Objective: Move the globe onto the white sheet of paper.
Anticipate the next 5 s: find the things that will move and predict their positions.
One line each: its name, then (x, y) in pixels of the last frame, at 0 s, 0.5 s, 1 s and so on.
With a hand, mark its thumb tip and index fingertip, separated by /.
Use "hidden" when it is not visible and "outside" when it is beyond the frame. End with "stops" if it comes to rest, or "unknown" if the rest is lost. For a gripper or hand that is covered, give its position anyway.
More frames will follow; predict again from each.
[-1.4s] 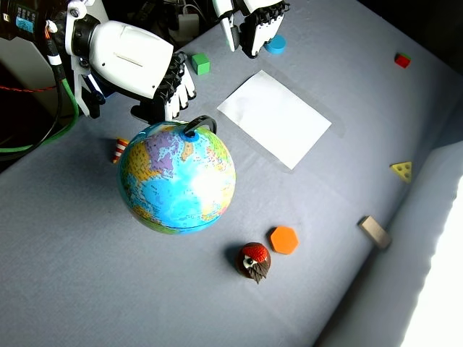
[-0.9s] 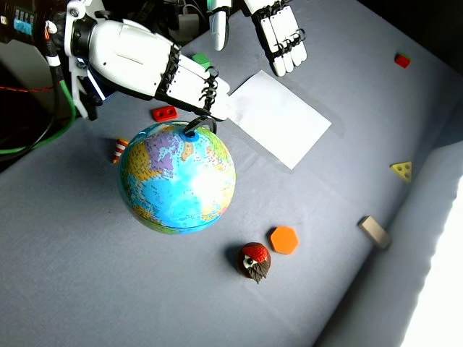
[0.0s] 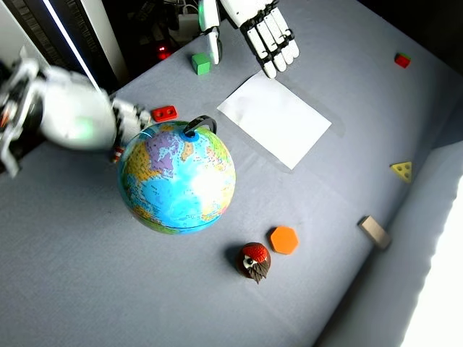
globe on black stand: (177, 176) (177, 176) (177, 176) (194, 169) (212, 161) (230, 153) (265, 117) (293, 98) (311, 79) (317, 85) (317, 85)
left robot hand: (105, 103)/(150, 119) (63, 125)/(134, 146) (65, 157)/(135, 175) (92, 162)/(158, 178) (120, 163)/(183, 179) (148, 164)/(208, 180) (188, 132)/(240, 144) (222, 113)/(264, 123) (237, 97)/(277, 108) (237, 101)/(276, 116) (227, 109)/(266, 125)
right robot hand: (216, 63)/(271, 76) (209, 71)/(262, 86) (207, 74)/(260, 89) (206, 74)/(259, 89) (204, 73)/(259, 89) (203, 73)/(258, 90) (203, 74)/(257, 88) (205, 76)/(256, 87) (206, 76)/(259, 89) stops

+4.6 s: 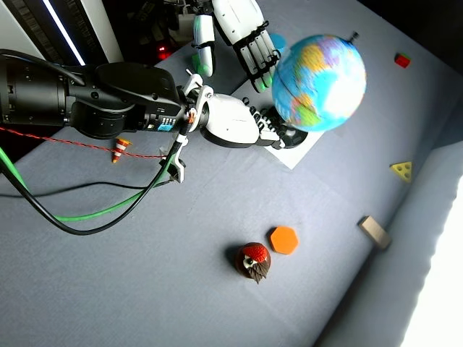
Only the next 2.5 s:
left robot hand: (235, 103)/(274, 119) (226, 110)/(265, 126) (228, 106)/(266, 123) (206, 99)/(250, 126) (185, 91)/(234, 129) (172, 87)/(225, 131)
right robot hand: (208, 74)/(261, 90) (209, 73)/(260, 90) (208, 72)/(260, 88) (180, 64)/(237, 85) (151, 57)/(213, 82) (135, 53)/(199, 80)

